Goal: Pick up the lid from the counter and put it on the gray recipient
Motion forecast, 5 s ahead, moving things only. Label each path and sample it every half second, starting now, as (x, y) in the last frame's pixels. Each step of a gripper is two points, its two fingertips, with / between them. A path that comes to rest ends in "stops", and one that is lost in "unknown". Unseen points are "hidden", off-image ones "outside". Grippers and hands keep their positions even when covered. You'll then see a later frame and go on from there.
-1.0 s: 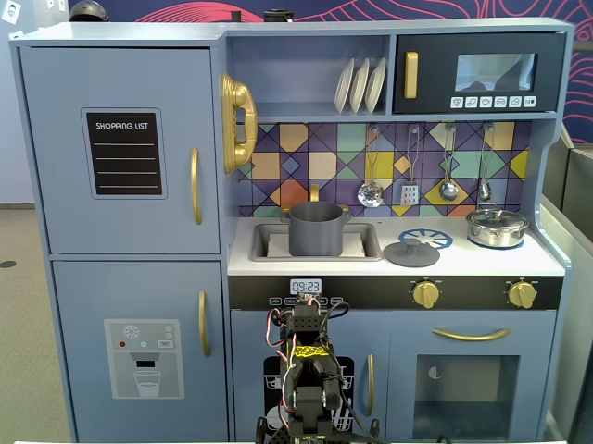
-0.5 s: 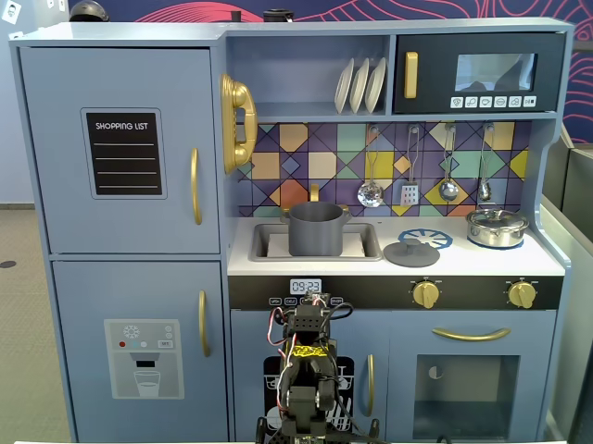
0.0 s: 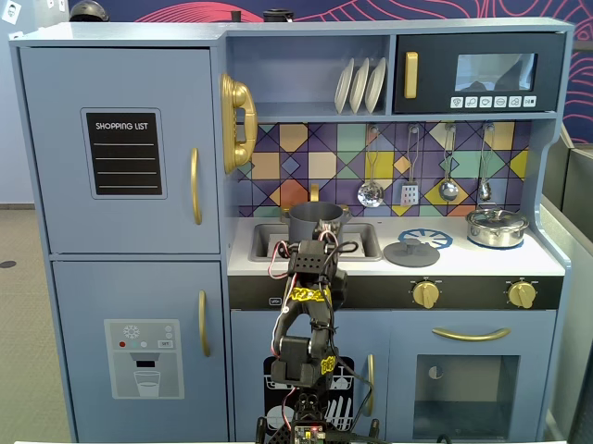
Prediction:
gray pot lid: (411, 253) (411, 253) (411, 253) (411, 253) (411, 253) (411, 253) (407, 242) (380, 205) (333, 195) (324, 201) (317, 207)
black robot gripper: (324, 270)/(335, 270) (364, 244)/(385, 245) (378, 245)/(398, 245) (393, 246)/(412, 246) (404, 246)/(423, 246) (406, 245)/(418, 245) (402, 235)/(412, 235) (373, 199)/(383, 199) (327, 189)/(337, 189) (318, 194)/(329, 194) (311, 198)/(322, 198)

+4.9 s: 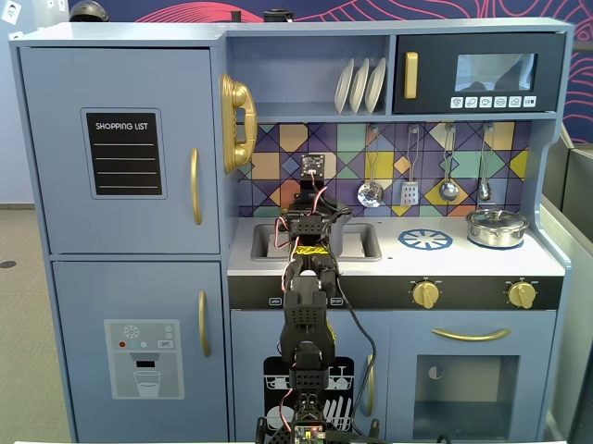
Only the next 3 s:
black robot gripper: (311, 198)/(322, 198) (311, 200)/(324, 200) (310, 201)/(327, 201) (300, 207)/(320, 207) (304, 269)/(317, 269) (303, 321)/(310, 321) (304, 329)/(310, 329)

